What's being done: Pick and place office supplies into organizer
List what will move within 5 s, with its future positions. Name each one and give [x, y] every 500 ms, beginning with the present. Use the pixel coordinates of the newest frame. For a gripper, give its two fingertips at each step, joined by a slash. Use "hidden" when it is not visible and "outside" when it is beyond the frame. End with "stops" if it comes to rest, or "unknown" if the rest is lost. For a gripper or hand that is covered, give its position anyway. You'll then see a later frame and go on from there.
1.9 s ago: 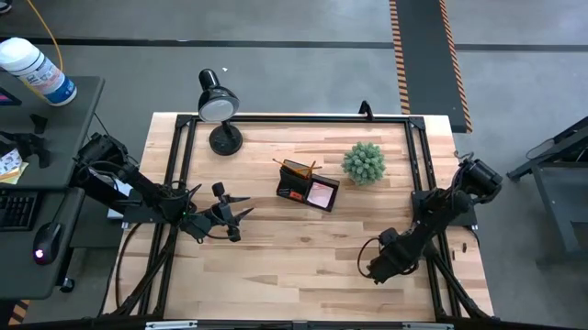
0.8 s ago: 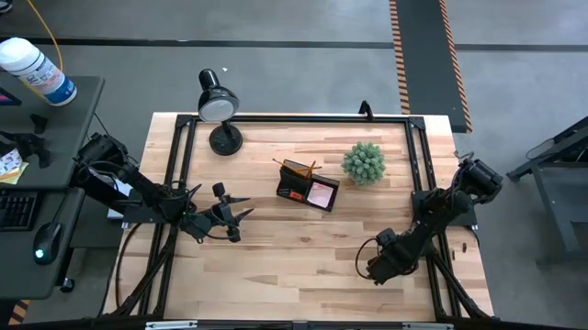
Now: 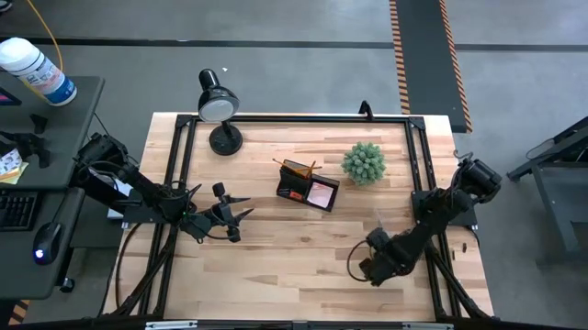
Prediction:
red-handled scissors: [382, 232] [355, 228] [328, 221] [306, 219] [296, 220] [293, 218] [291, 212] stops
robot's left gripper: [251, 200]/[253, 208] [251, 200]/[253, 209] [252, 202]/[254, 211] [256, 209]/[256, 218] [259, 215]/[259, 223] [265, 219]/[265, 224] [271, 217]/[268, 217] [279, 222]/[277, 220] [289, 224]/[285, 221] [293, 209]/[288, 209] [294, 208]/[290, 209]
robot's right gripper: [385, 259]/[385, 258] [357, 252]/[358, 251] [334, 243]/[335, 242] [314, 246]/[315, 245] [306, 248]/[306, 247] [305, 246]/[305, 246] [301, 239]/[301, 238] stops

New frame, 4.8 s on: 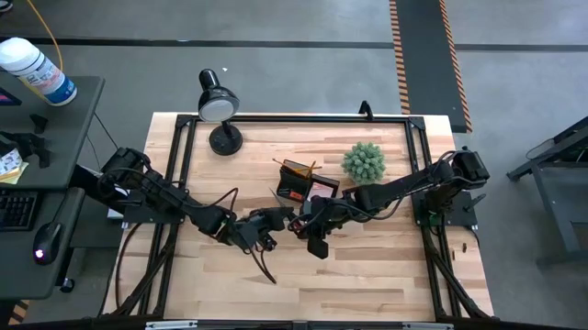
red-handled scissors: [288, 210] [287, 210] [286, 211] [285, 213] [287, 208] [294, 197] [291, 194] [277, 192] [273, 193] [278, 197] [278, 197]
robot's left gripper: [293, 208]/[289, 208] [295, 202]/[291, 203] [294, 205]/[292, 206] [293, 207]/[293, 207] [291, 203]/[290, 203] [298, 189]/[298, 189] [296, 194]/[296, 194] [288, 192]/[288, 192] [280, 196]/[280, 196] [279, 200]/[279, 200] [279, 202]/[279, 202]
robot's right gripper: [297, 237]/[297, 237] [297, 238]/[297, 237] [296, 237]/[296, 237] [295, 235]/[295, 234] [305, 242]/[305, 239] [331, 235]/[331, 233] [328, 221]/[329, 217] [315, 197]/[317, 193] [285, 208]/[288, 198] [277, 218]/[279, 202] [276, 201]/[278, 188]

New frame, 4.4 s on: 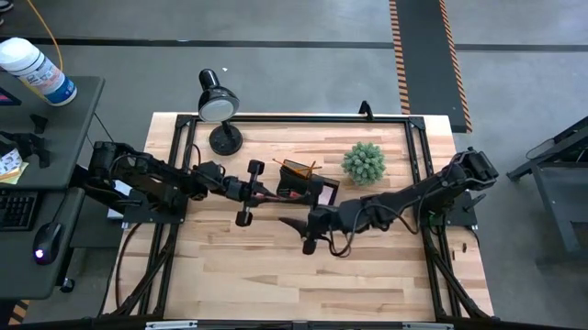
red-handled scissors: [277, 197] [278, 197] [279, 198] [279, 197] [279, 195] [282, 180] [289, 158] [289, 158] [287, 162] [287, 165] [287, 167]
robot's left gripper: [279, 200]/[279, 200] [279, 201]/[279, 201] [279, 202]/[279, 202] [280, 202]/[279, 204] [283, 193]/[282, 200] [283, 182]/[283, 191] [282, 195]/[281, 203] [278, 216]/[276, 221] [272, 225]/[270, 230] stops
robot's right gripper: [278, 218]/[280, 202] [275, 202]/[278, 189] [272, 198]/[273, 185] [271, 198]/[271, 196] [275, 196]/[275, 194] [279, 189]/[280, 187] [289, 157]/[290, 155] [287, 151]/[288, 150] [288, 158]/[289, 157] [289, 161]/[290, 159] [287, 168]/[292, 162]

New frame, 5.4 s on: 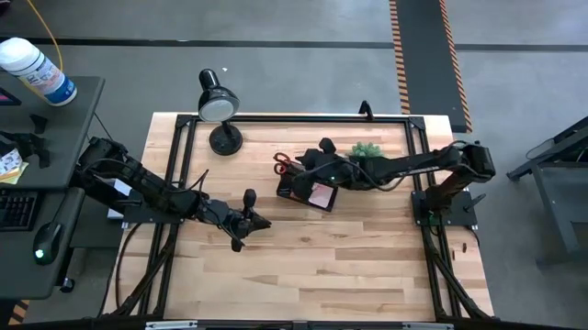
robot's left gripper: [270, 225]/[270, 226] [272, 212]/[272, 214] [258, 194]/[258, 195] [245, 188]/[245, 189] [244, 182]/[244, 184] [242, 179]/[242, 181] [237, 178]/[237, 180] [232, 177]/[233, 179] [235, 179]/[236, 181] [236, 182]/[236, 183] [232, 176]/[232, 178]
robot's right gripper: [289, 166]/[294, 159] [318, 184]/[318, 183] [339, 216]/[339, 216] [328, 219]/[328, 219] [337, 203]/[337, 203] [361, 190]/[361, 190] [366, 185]/[366, 185] [370, 187]/[370, 187] stops

